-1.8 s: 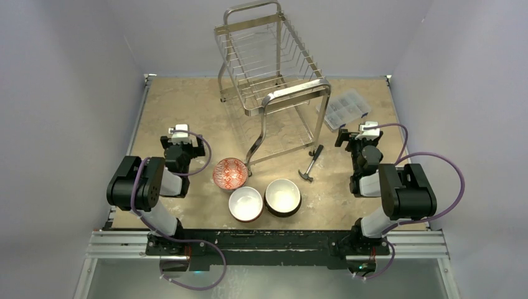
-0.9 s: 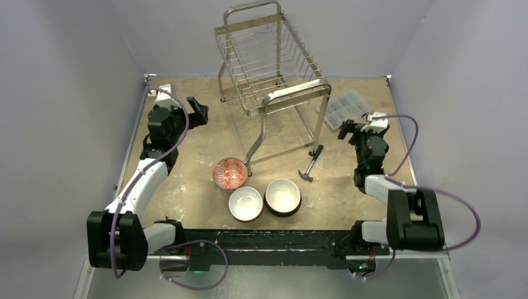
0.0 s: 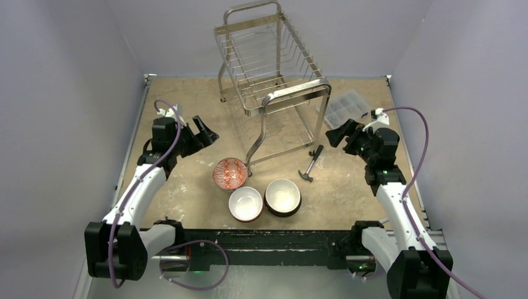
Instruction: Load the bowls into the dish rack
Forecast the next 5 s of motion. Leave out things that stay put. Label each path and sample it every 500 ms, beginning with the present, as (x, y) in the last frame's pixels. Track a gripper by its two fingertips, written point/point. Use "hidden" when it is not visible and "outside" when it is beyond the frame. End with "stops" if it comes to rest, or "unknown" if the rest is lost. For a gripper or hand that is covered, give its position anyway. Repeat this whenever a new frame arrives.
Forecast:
metal dish rack: (272, 87) (272, 87) (272, 87) (273, 87) (283, 88) (290, 88) stops
black-handled hammer: (311, 164) (311, 164) (311, 164) (312, 164) (318, 166) (322, 168) stops
robot's left gripper: (199, 145)/(217, 136) (221, 145)/(238, 144) (238, 145)/(252, 152) (252, 137)/(270, 144) (256, 135)/(272, 140) (257, 136)/(272, 140) (258, 134)/(270, 138) (258, 132)/(269, 134) (238, 131)/(260, 133) (213, 150)/(236, 146) (214, 156)/(236, 154)
robot's right gripper: (328, 132)/(346, 137) (311, 145)/(327, 145) (306, 120)/(323, 114) (311, 116)/(317, 113) (321, 121)/(323, 119) (323, 130)/(326, 128) (319, 128)/(327, 126) (315, 118)/(324, 116) (316, 128)/(334, 125) (309, 158)/(324, 154) (301, 175)/(312, 172)

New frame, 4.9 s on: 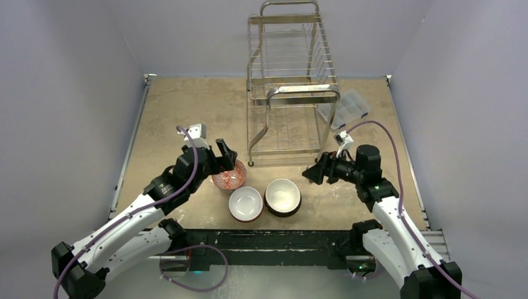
cream white bowl: (282, 196) (282, 196) (285, 194) (281, 191) (280, 189) (281, 193) (282, 196) (283, 193) (283, 184) (285, 163) (286, 152)
robot's left gripper: (212, 156)/(235, 153) (229, 158)/(250, 158) (231, 157)/(252, 158) (230, 155)/(251, 157) (234, 157)/(255, 160) (240, 161)/(259, 164) (241, 164)/(259, 166) (242, 159)/(260, 161) (247, 157)/(264, 161) (250, 155)/(266, 158) (262, 157)/(275, 160)
robot's right gripper: (303, 173)/(314, 169) (295, 184)/(302, 181) (293, 188)/(296, 187) (293, 185)/(294, 184) (290, 176)/(290, 176) (290, 179)/(290, 179) (290, 185)/(294, 183) (293, 186)/(293, 186) (295, 175)/(295, 175) (295, 156)/(295, 156) (296, 144)/(296, 144)

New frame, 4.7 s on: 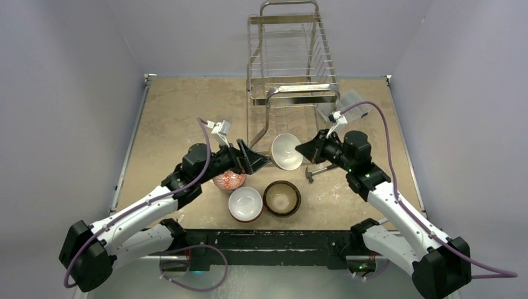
cream white bowl: (287, 151) (286, 153) (285, 155) (284, 156) (285, 157) (283, 160) (278, 160) (259, 152) (246, 147) (240, 148) (238, 147)
robot's left gripper: (255, 156)/(270, 158) (268, 157)/(279, 159) (274, 155)/(282, 156) (279, 157)/(285, 156) (278, 161)/(285, 158) (280, 162)/(285, 160) (276, 166)/(282, 163) (254, 156)/(260, 152) (237, 152)/(246, 148) (232, 152)/(242, 148) (230, 151)/(241, 148)
robot's right gripper: (297, 146)/(297, 146) (297, 143)/(297, 143) (292, 145)/(292, 145) (292, 148)/(292, 148) (292, 148)/(292, 148) (291, 150)/(292, 149) (288, 151)/(294, 147) (289, 151)/(300, 144) (295, 148)/(310, 144) (314, 146)/(330, 147) (316, 138)/(328, 138)

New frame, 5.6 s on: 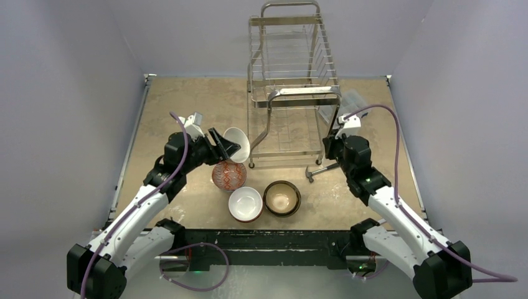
metal dish rack: (292, 86) (296, 94) (296, 96) (297, 98) stops
black-handled hammer: (324, 169) (327, 175) (328, 177) (329, 179) (329, 182) stops
cream white bowl: (236, 145) (237, 144) (241, 142) (243, 138) (250, 127) (258, 115) (265, 106) (265, 105) (266, 105) (269, 105) (273, 104)
robot's left gripper: (228, 149)/(239, 146) (228, 149)/(239, 145) (234, 146)/(245, 143) (235, 142)/(246, 139) (238, 137)/(248, 135) (247, 122)/(258, 121) (257, 103)/(268, 104) (258, 104)/(269, 108) (255, 97)/(266, 106) (261, 95)/(270, 107) (263, 92)/(269, 105)
robot's right gripper: (325, 138)/(326, 138) (330, 148)/(331, 148) (323, 142)/(333, 141) (328, 142)/(331, 142) (326, 149)/(330, 148) (319, 150)/(332, 147) stops

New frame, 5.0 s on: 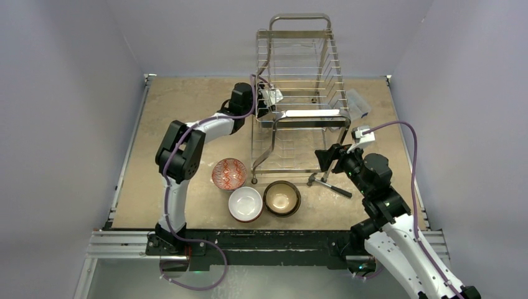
robot's left gripper: (263, 92)/(270, 105) (269, 92)/(274, 106) (274, 93)/(276, 107) (274, 92)/(277, 109) (271, 90)/(276, 109) (268, 84)/(275, 101) (265, 82)/(272, 99) (242, 89)/(257, 104) (227, 97)/(248, 107) (218, 124)/(241, 126) (212, 141)/(234, 138)

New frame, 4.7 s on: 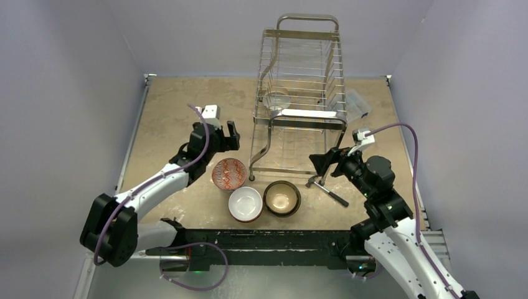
red patterned bowl: (229, 174) (229, 174) (229, 174) (229, 174) (230, 171) (231, 168) (231, 160) (231, 150) (234, 141) (245, 134) (255, 127)
robot's left gripper: (216, 135)/(238, 135) (204, 153)/(225, 146) (196, 177)/(216, 168) (212, 180)/(223, 176) (221, 179)/(222, 178) (218, 174)/(219, 173) (217, 160)/(218, 159) (216, 156)/(217, 155) (217, 144)/(219, 143) (226, 132)/(228, 132) (241, 126)/(242, 126)
robot's right gripper: (310, 155)/(329, 150) (310, 155)/(329, 151) (309, 156)/(328, 152) (309, 156)/(328, 152) (309, 156)/(328, 152) (309, 157)/(328, 153) (317, 164)/(335, 168) (342, 159)/(358, 171) (344, 148)/(361, 162) (340, 136)/(356, 152) (331, 135)/(345, 149)

